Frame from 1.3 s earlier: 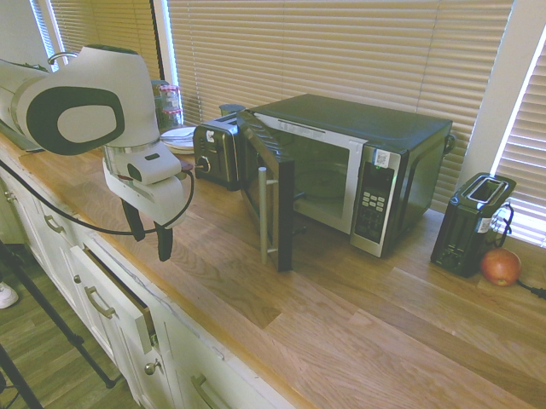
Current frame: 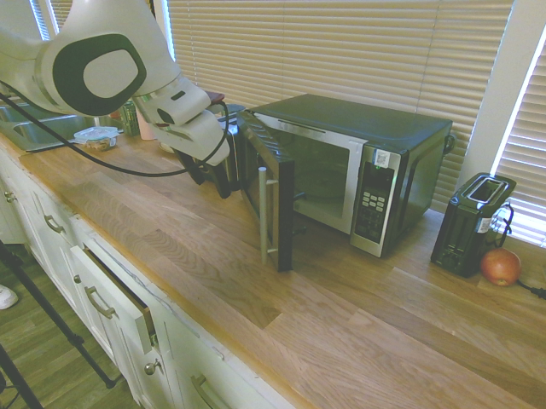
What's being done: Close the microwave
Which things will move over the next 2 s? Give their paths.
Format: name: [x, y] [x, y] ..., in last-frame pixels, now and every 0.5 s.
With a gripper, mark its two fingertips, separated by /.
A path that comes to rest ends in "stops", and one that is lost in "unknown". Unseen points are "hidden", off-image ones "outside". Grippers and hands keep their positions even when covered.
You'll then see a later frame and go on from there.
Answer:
black and silver microwave door: [264, 187] [274, 186] [284, 185] [294, 181] [298, 176]
gripper: [229, 190]/[207, 178] [254, 172]/[233, 161] [286, 174]/[265, 162] [308, 153]/[286, 143] [321, 158]/[299, 150]

